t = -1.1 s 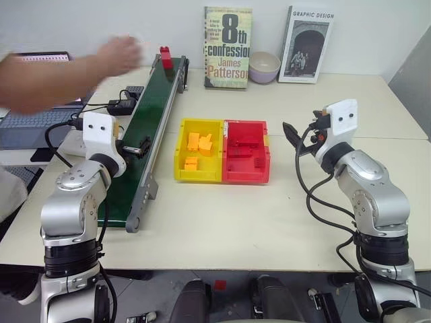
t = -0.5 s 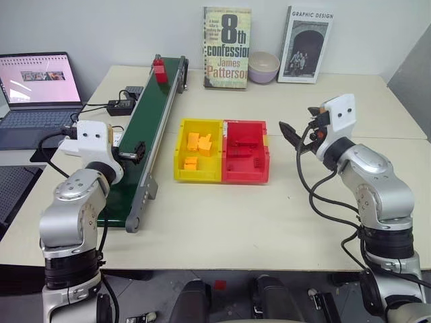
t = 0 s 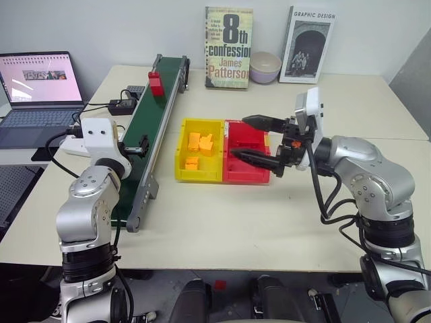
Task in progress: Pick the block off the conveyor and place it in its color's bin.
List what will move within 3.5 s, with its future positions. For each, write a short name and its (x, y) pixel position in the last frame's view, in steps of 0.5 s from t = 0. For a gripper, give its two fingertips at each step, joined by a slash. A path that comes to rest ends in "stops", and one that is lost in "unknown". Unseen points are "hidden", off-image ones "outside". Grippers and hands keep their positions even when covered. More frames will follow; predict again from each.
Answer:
red block: (156, 83) (148, 99) (140, 116) (132, 134) (132, 131) (158, 122) (210, 147) (242, 162)
left gripper: (145, 136)/(106, 135) (153, 134)/(114, 134) (156, 133)/(118, 132) (148, 136)/(119, 136) (142, 127)/(126, 127) (172, 118)/(156, 113) (228, 139)/(216, 121) (254, 143)/(243, 119)
right gripper: (230, 151)/(242, 120) (232, 156)/(243, 123) (234, 158)/(247, 124) (236, 156)/(250, 123) (241, 154)/(255, 121) (249, 156)/(267, 125) (263, 160)/(286, 136) (270, 162)/(296, 141)

